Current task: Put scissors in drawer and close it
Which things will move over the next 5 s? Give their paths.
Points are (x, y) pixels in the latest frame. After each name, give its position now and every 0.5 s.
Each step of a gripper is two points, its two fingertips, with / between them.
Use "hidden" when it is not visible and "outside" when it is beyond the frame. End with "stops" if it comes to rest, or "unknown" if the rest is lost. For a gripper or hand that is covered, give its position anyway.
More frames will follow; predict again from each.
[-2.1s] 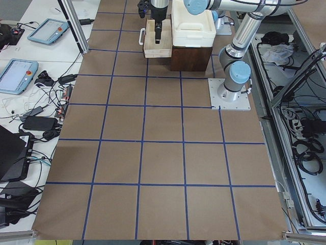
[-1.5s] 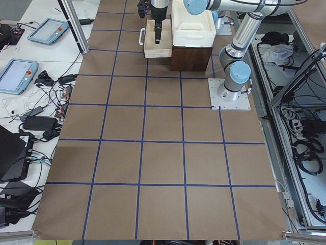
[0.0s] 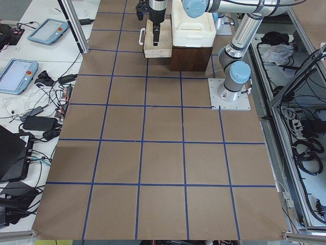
orange-handled scissors: (145, 8) (145, 8) hidden hidden hidden hidden (158, 32) (158, 35) (158, 39) (158, 42) (158, 42)
right gripper: (155, 46)/(155, 42) (156, 46)/(156, 42) (156, 46)/(156, 42) (156, 47)/(156, 42) (156, 47)/(156, 43) (156, 47)/(156, 43) (156, 47)/(156, 43) (156, 49)/(156, 45) (155, 51)/(155, 47) (153, 53)/(153, 48) (150, 54)/(150, 49)
left gripper: (144, 9)/(146, 9) (144, 8)/(146, 8) (145, 10)/(148, 10) (147, 12)/(150, 12) (150, 14)/(152, 14) (153, 22)/(155, 22) (157, 31)/(159, 31) (157, 34)/(159, 34) (156, 34)/(162, 34) (154, 26)/(163, 25) (154, 10)/(162, 10)

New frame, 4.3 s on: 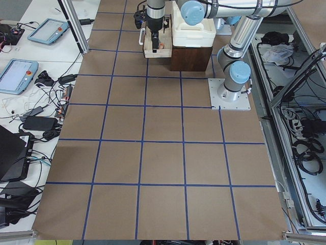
right gripper: (154, 53)/(154, 48) (152, 54)/(152, 49) (142, 52)/(142, 47) (127, 48)/(127, 43) (124, 48)/(124, 44) (123, 50)/(124, 46) (127, 53)/(127, 49) (132, 54)/(132, 50) (136, 54)/(136, 50) (137, 53)/(137, 49) (139, 53)/(139, 48)
left gripper: (154, 34)/(164, 33) (154, 17)/(163, 16) outside outside outside outside outside outside outside outside outside

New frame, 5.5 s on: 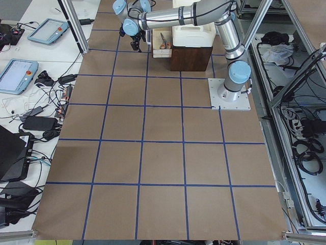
wooden drawer with white handle: (166, 39) (168, 39) (170, 39) (172, 39) (174, 39) (177, 39) (179, 39) (181, 39) stops
right gripper: (141, 52)/(141, 48) (143, 52)/(143, 48) (145, 53)/(145, 49) (147, 53)/(147, 49) (149, 53)/(149, 49) (152, 53)/(152, 49) (155, 54)/(155, 50) (157, 55)/(157, 50) (160, 55)/(160, 51) (160, 55)/(160, 50) (157, 53)/(157, 49)

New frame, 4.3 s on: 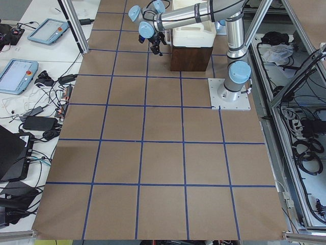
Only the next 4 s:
right gripper: (161, 56)/(161, 51) (158, 54)/(158, 49) (154, 51)/(154, 47) (146, 46)/(146, 42) (143, 43)/(143, 39) (144, 43)/(144, 39) stops

